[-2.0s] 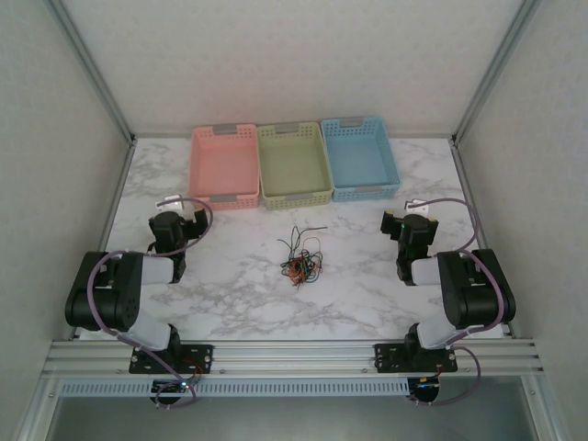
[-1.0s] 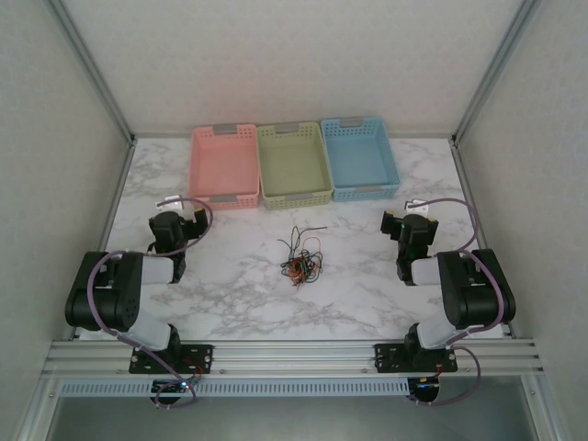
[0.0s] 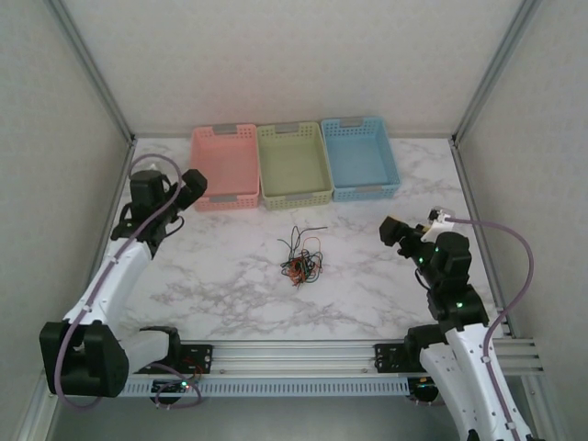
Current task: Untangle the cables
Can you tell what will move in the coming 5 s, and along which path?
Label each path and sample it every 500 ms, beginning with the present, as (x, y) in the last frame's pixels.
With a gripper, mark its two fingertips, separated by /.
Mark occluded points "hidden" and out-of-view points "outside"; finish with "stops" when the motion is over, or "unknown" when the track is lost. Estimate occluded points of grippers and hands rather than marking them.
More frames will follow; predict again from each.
single black cable: (300, 255) (300, 255) (300, 255) (300, 256) (301, 257) (301, 258) (299, 261) (297, 264) (296, 265) stops
robot's left gripper: (173, 196)/(196, 175) (156, 216)/(185, 202) (152, 240)/(183, 224) (148, 240)/(179, 224) (148, 240)/(179, 224) (156, 240)/(185, 226) (210, 236)/(235, 233) (260, 245)/(286, 247) (271, 246)/(289, 248) (277, 248)/(292, 249) (283, 251)/(288, 251)
robot's right gripper: (388, 217)/(417, 226) (361, 224)/(379, 235) (305, 226)/(324, 229) (289, 226)/(306, 227) (293, 233)/(300, 233) (296, 232)/(296, 232) (292, 234)/(292, 234) (292, 240)/(292, 240) (295, 243)/(295, 243) stops

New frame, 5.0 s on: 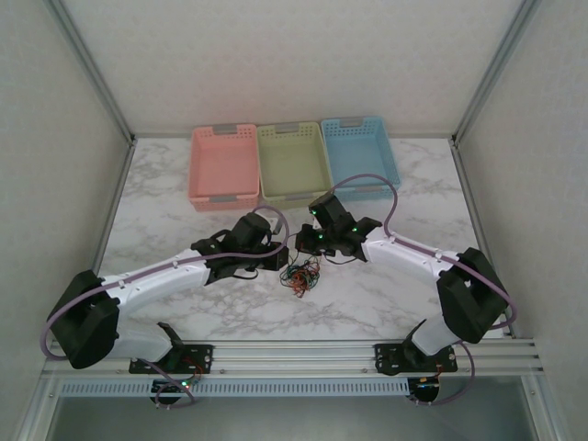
tangled cable bundle: (300, 274) (319, 267) (338, 259) (343, 257) (341, 258) (340, 258) (342, 257) (346, 254) (346, 251) (251, 260) (223, 263)
single black cable: (297, 268) (312, 259) (327, 250) (330, 247) (328, 248) (328, 250) (327, 249) (313, 243) (281, 237) (211, 256) (200, 259)
robot's left gripper: (284, 251)/(287, 251) (266, 244)/(266, 244) (246, 241)/(246, 241) (236, 242)/(236, 242) (289, 242)/(309, 244) (315, 239)/(333, 237) (321, 235)/(321, 235) (256, 218)/(256, 218) (206, 217)/(207, 216) (165, 209)/(165, 209) (208, 216)/(208, 216)
robot's right gripper: (298, 244)/(298, 244) (324, 232)/(324, 232) (360, 233)/(360, 233) (377, 240)/(377, 240) (368, 237)/(368, 237) (365, 237)/(365, 237) (367, 239)/(367, 239) (396, 243)/(396, 243) (393, 245)/(393, 245) (405, 250)/(405, 250) (364, 238)/(374, 243)

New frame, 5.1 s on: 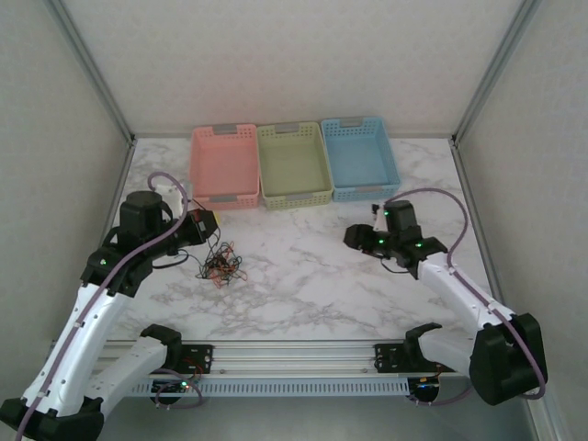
tangled cable bundle: (221, 264) (221, 264) (220, 265) (219, 265) (219, 265) (225, 263) (293, 228) (283, 247) (294, 237) (288, 249) (301, 248)
single black cable: (201, 259) (195, 265) (190, 272) (189, 272) (188, 272) (188, 273) (220, 231) (204, 238) (203, 232) (213, 241) (251, 235)
robot's left gripper: (214, 214)/(214, 214) (197, 216)/(197, 216) (187, 225)/(187, 225) (187, 226)/(187, 226) (188, 227)/(188, 227) (185, 228)/(185, 228) (163, 223)/(163, 223) (137, 221)/(137, 221) (116, 220)/(116, 220) (167, 230)/(167, 230) (173, 239)/(201, 227)
robot's right gripper: (346, 237)/(359, 242) (249, 258)/(264, 254) (234, 271)/(242, 256) (233, 275)/(235, 260) (229, 280)/(229, 270) (247, 257)/(247, 257) (339, 210)/(339, 210) (396, 210)/(396, 210) (423, 224)/(423, 224) (420, 228)/(420, 228) (384, 230)/(398, 236)

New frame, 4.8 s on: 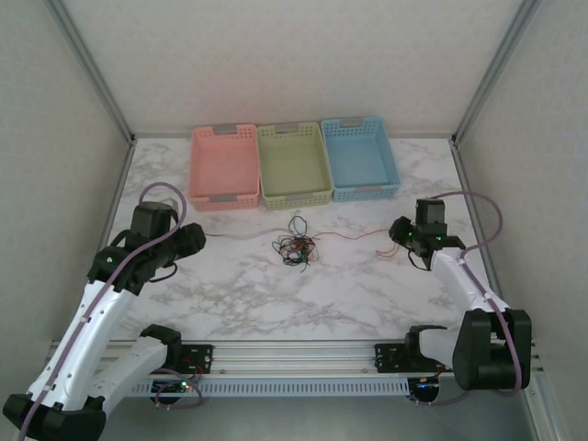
tangled cable bundle: (299, 247) (304, 249) (304, 249) (297, 261) (296, 264) (293, 266) (290, 268) (288, 270) (287, 271) (287, 271) (290, 264)
single black cable: (238, 236) (271, 233) (272, 233) (272, 254) (272, 261) (268, 273) (264, 278) (261, 280) stops
robot's left gripper: (179, 237)/(196, 231) (200, 233)/(223, 224) (261, 243)/(285, 241) (250, 253)/(278, 251) (272, 248)/(282, 246) (257, 257)/(258, 257) (252, 262)/(252, 261) (250, 263)/(250, 263) stops
robot's right gripper: (397, 229)/(403, 233) (371, 230)/(387, 235) (313, 237)/(324, 239) (276, 251)/(289, 250) (279, 253)/(291, 253) (299, 240)/(314, 240) (305, 240)/(318, 238) (294, 225)/(310, 220) (286, 231)/(299, 230) (281, 243)/(289, 242) (287, 242)/(287, 242)

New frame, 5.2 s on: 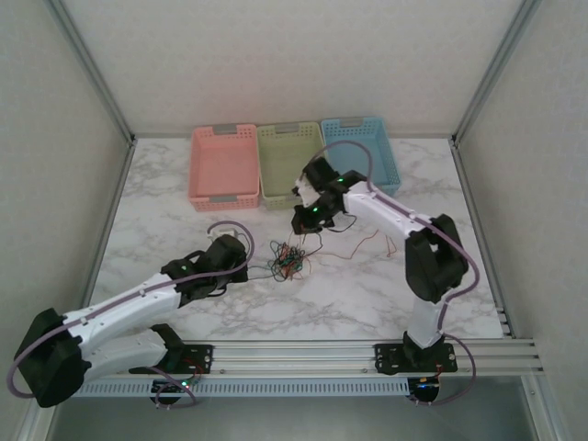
tangled cable bundle: (292, 259) (313, 236) (361, 234) (350, 243) (347, 255) (348, 256) (348, 256) (348, 256) (347, 257) (343, 259) (337, 264)
single black cable: (258, 275) (232, 251) (195, 250) (230, 243) (252, 197) (241, 155) (238, 157) (228, 169) (225, 175) stops
robot's left gripper: (239, 259)/(239, 259) (205, 242)/(206, 242) (171, 240)/(171, 240) (210, 240)/(211, 239) (235, 169)/(235, 169) (225, 134)/(225, 134) (223, 139)/(224, 139) (209, 170)/(210, 170) (205, 173)/(221, 157) (230, 188)/(249, 178) (291, 255)/(311, 259)
robot's right gripper: (297, 232)/(297, 232) (361, 207)/(362, 207) (406, 203)/(406, 204) (381, 198)/(381, 198) (379, 220)/(379, 220) (380, 219)/(381, 219) (380, 222)/(381, 222) (380, 222)/(380, 222) (380, 221)/(380, 222) (372, 223)/(372, 224) (364, 232)/(364, 232)

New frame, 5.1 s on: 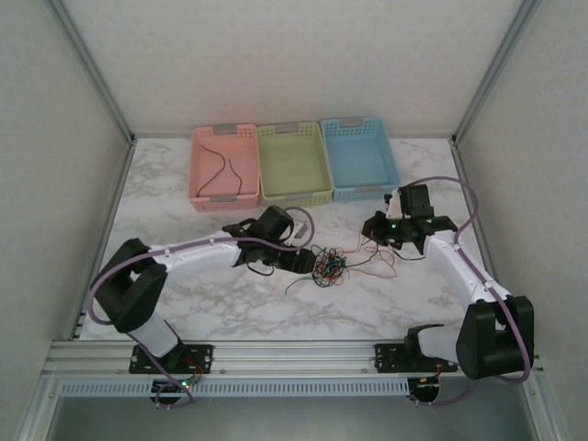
tangled cable bundle: (336, 266) (336, 266) (336, 266) (330, 261) (322, 246) (315, 239) (284, 242) (263, 241) (265, 244) (272, 250) (278, 256)
robot's left gripper: (294, 257)/(314, 262) (318, 240)/(333, 242) (323, 245)/(332, 246) (326, 246)/(326, 246) (247, 211)/(247, 211) (192, 213)/(192, 213) (141, 204)/(141, 204) (128, 204)/(128, 204) (100, 201)/(100, 201) (184, 211)/(185, 211) (193, 220)/(194, 220)
robot's right gripper: (364, 232)/(364, 232) (364, 234)/(364, 234) (364, 234)/(364, 234) (364, 234)/(365, 234) (386, 237)/(386, 238) (403, 240)/(403, 240) (424, 244)/(425, 244) (431, 243)/(431, 244) (436, 242)/(437, 242) (414, 228)/(415, 229) (404, 228)/(417, 237)

